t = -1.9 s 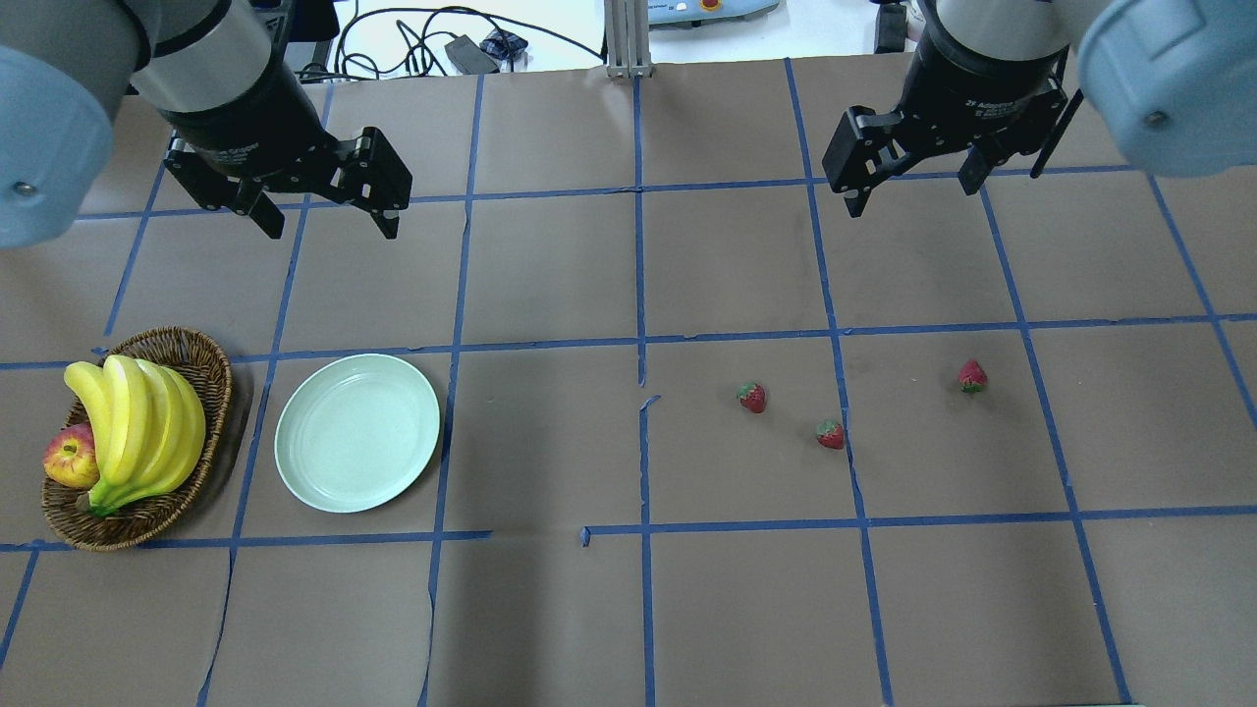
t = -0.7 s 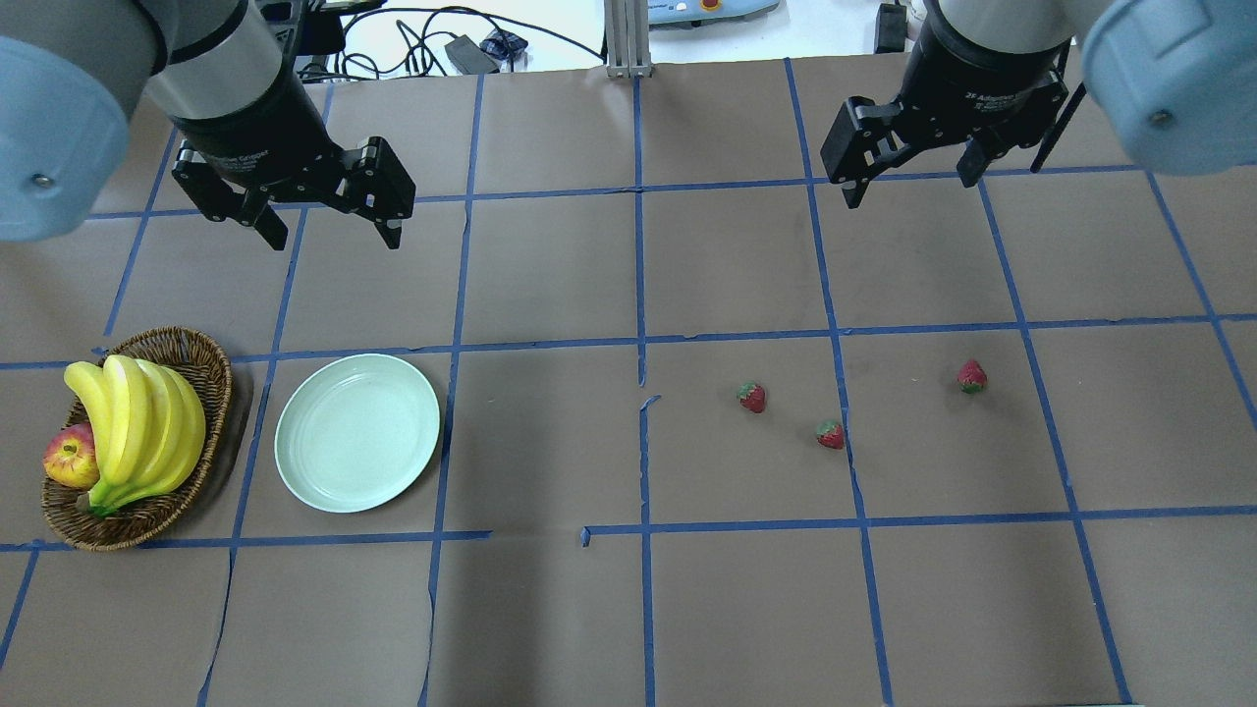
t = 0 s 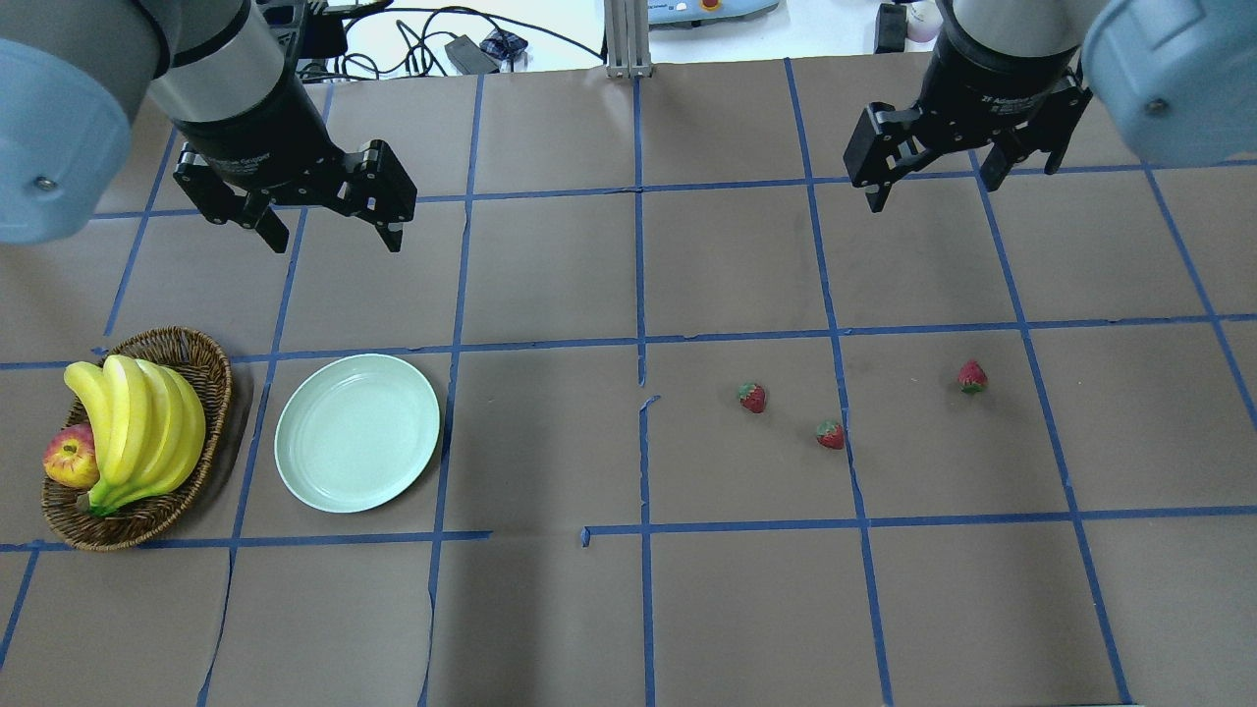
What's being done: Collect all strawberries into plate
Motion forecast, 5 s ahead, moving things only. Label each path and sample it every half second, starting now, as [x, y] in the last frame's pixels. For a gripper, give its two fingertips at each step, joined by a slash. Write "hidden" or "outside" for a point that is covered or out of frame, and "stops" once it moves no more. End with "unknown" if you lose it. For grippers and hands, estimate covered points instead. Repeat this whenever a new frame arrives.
red strawberry: [972, 377] [972, 377] [972, 377] [972, 377] [972, 377] hidden hidden hidden hidden hidden [615, 442]
robot's right gripper: [880, 201]/[986, 183] [999, 229]/[1098, 230] [942, 323]/[1019, 324] [935, 362]/[1007, 365] [946, 381]/[1011, 386] [964, 386]/[987, 387] [934, 312]/[957, 316] [724, 352]/[747, 357] [617, 458]/[640, 460] [592, 449]/[636, 453] [686, 388]/[761, 389]

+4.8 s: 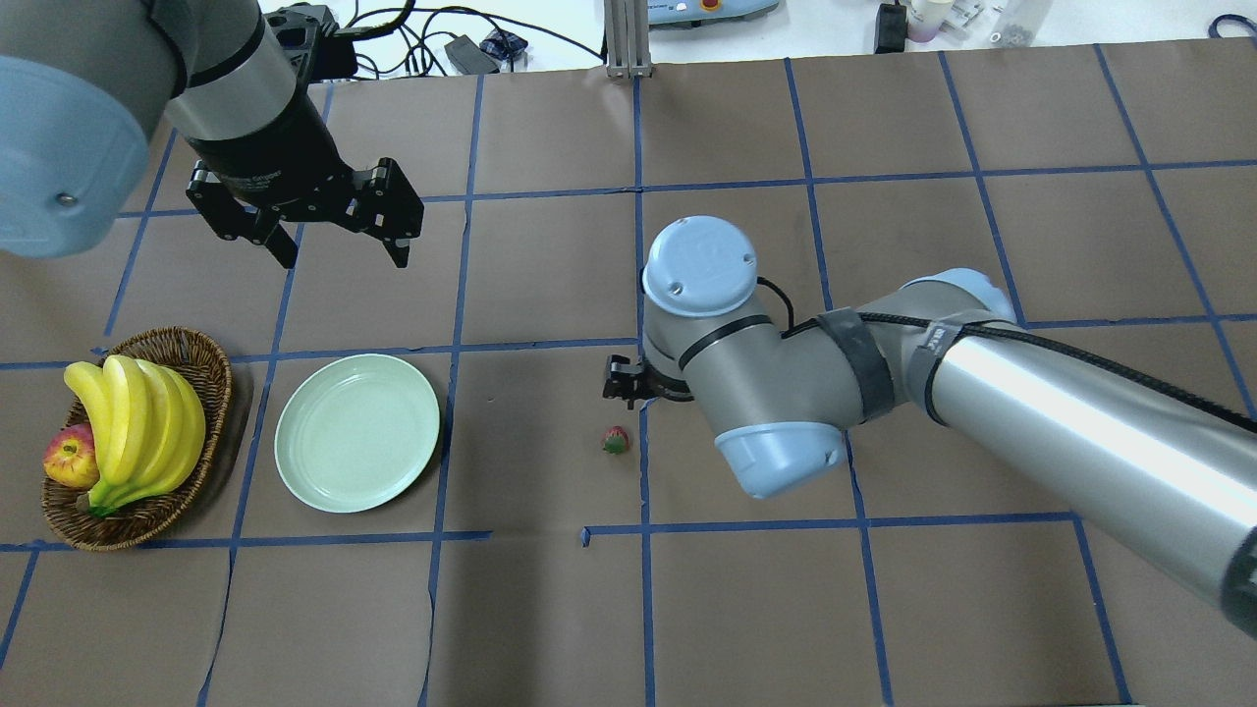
red strawberry: hidden [831, 434] [831, 434] [831, 434] [829, 424] [753, 404] [641, 403] [555, 418] [568, 424] stops
robot's right gripper: [634, 403]/[708, 408] [785, 399]/[861, 391] [817, 442]/[888, 433] [803, 443]/[869, 437] [817, 441]/[849, 438] [752, 403]/[778, 403] [600, 404]/[626, 408] [548, 422]/[574, 427] [571, 386]/[644, 394] [703, 378]/[775, 373] [729, 392]/[787, 388]

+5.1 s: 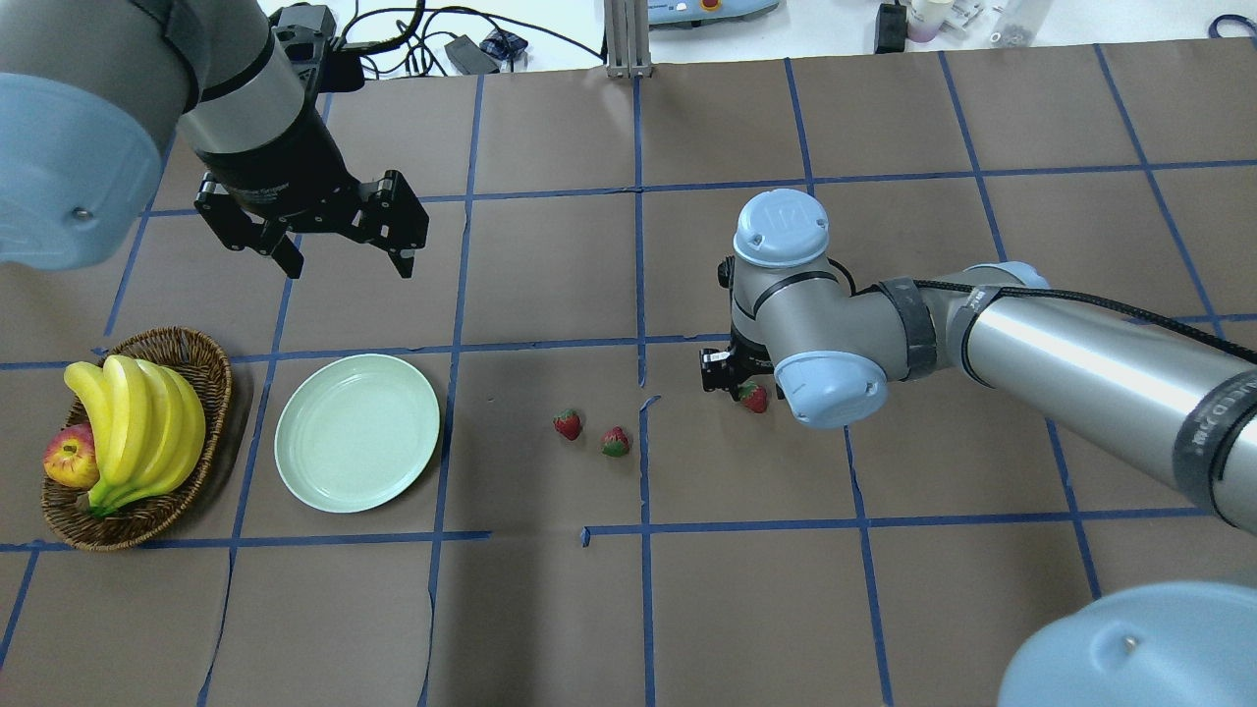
red strawberry: [754, 397] [739, 394] [650, 382] [595, 398] [591, 372] [589, 405] stops
robot's left gripper: [303, 271]/[405, 269] [305, 272]/[407, 270] [307, 278]/[408, 277] [307, 278]/[408, 277] [305, 278]/[407, 277] [306, 279]/[407, 278] [307, 279]/[408, 278] [306, 279]/[408, 278] [308, 280]/[409, 279] [370, 316]/[463, 320] [495, 385]/[573, 384]
robot's right gripper: [736, 394]/[782, 391] [732, 392]/[757, 392] [634, 379]/[659, 384] [581, 391]/[609, 398] [631, 341]/[705, 353] [792, 301]/[883, 306] [857, 241]/[963, 244] [865, 187]/[970, 197] [871, 180]/[978, 190] [882, 185]/[991, 192] [880, 187]/[988, 195]

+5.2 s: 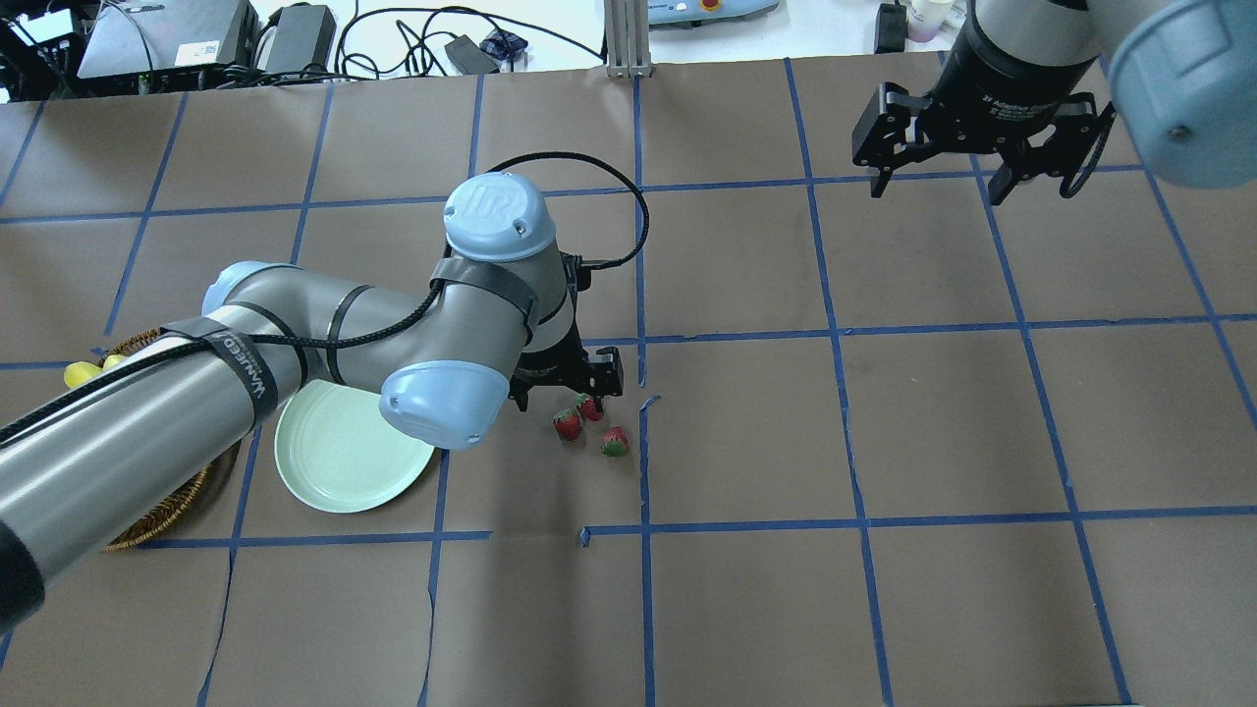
red strawberry: [615, 442] [615, 442] [615, 442] [615, 446] hidden hidden hidden [370, 420] stops
robot's left gripper: [526, 404]/[597, 402] [565, 431]/[629, 414] [584, 463]/[642, 444] [604, 459]/[627, 452] [575, 435]/[597, 430] [451, 415]/[475, 413] [369, 430]/[394, 429] [404, 390]/[475, 390] [523, 372]/[591, 377] [570, 407]/[620, 417] [576, 402]/[623, 412]

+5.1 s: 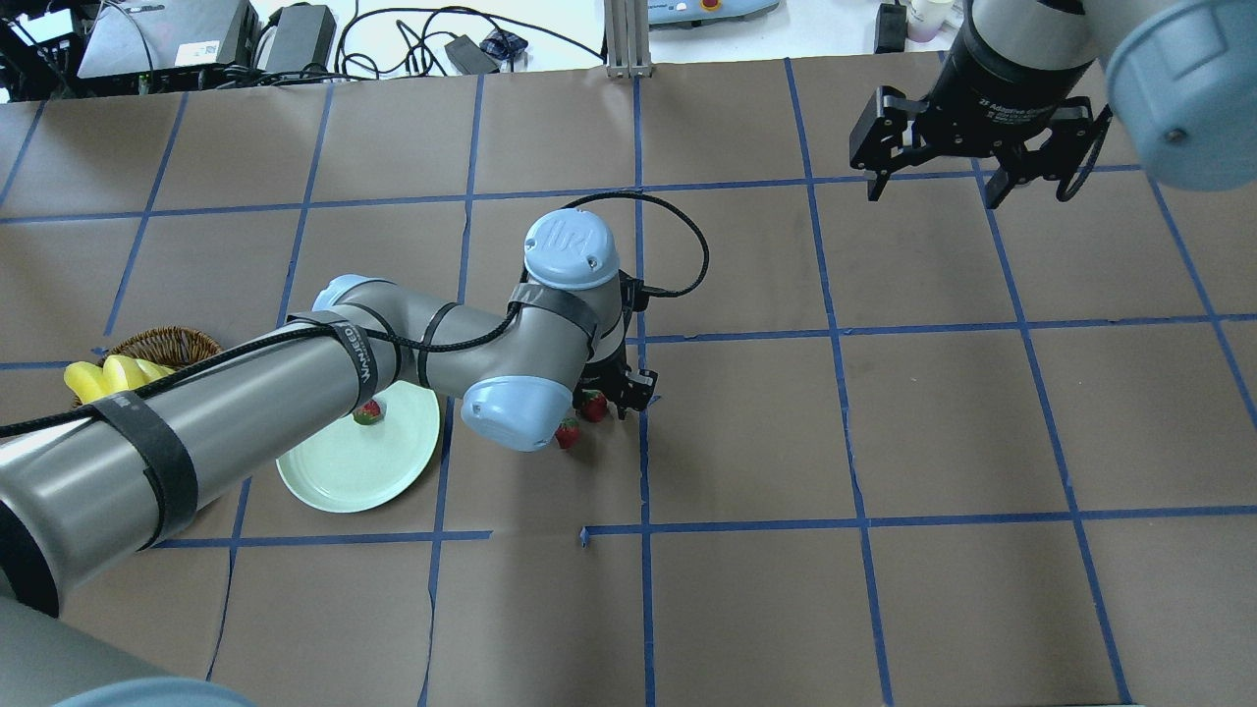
red strawberry: [566, 432] [566, 432] [566, 432] [566, 432] [566, 432] [566, 432] [566, 432] [517, 423] [442, 410] [397, 414] [392, 432]
red strawberry: [593, 407] [598, 405] [551, 374] [466, 402] [383, 440] [371, 441] [360, 442] stops
robot's left gripper: [576, 401]/[623, 412] [585, 398]/[616, 405] [559, 366]/[583, 371] [418, 394]/[443, 397] [367, 443]/[423, 444] [471, 413]/[540, 402] [538, 435]/[598, 424] [551, 424]/[575, 421] [455, 401]/[480, 401] [376, 414]/[403, 416] [336, 338]/[416, 342]

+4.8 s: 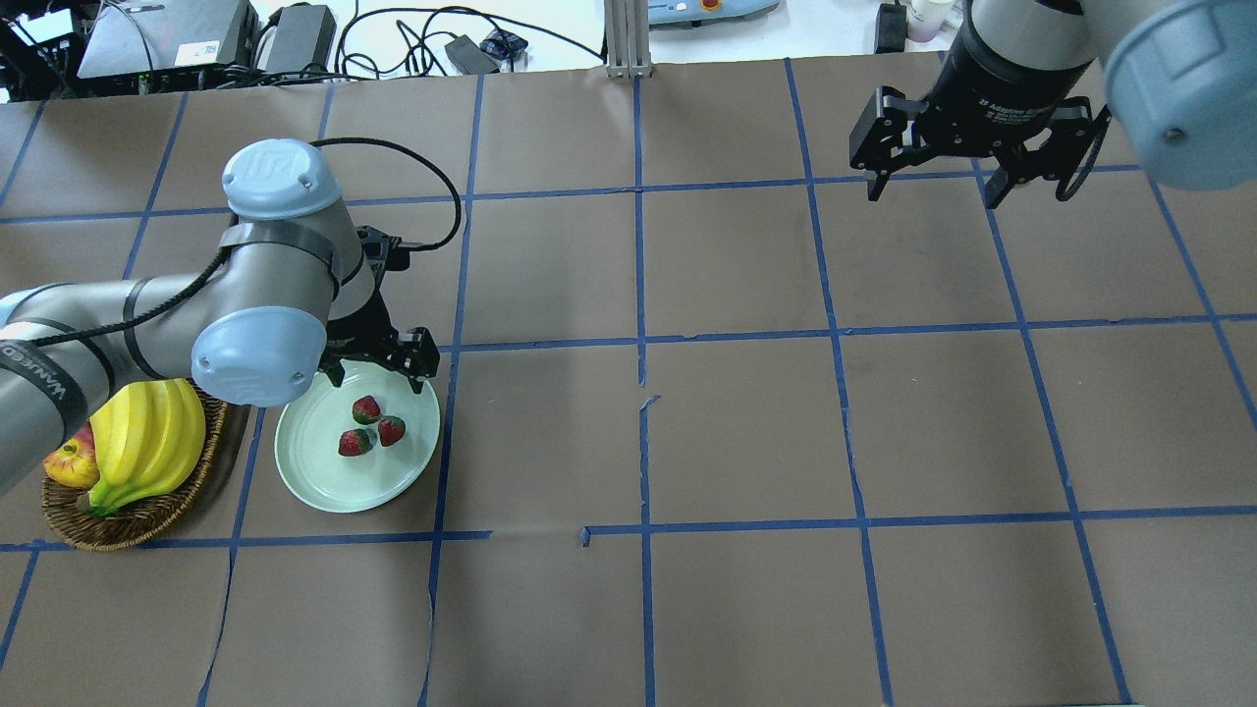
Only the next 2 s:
robot's left gripper: [347, 380]/[414, 385] [305, 255]/[398, 259] [280, 212]/[380, 215] [289, 220]/[387, 225] [289, 222]/[386, 226]

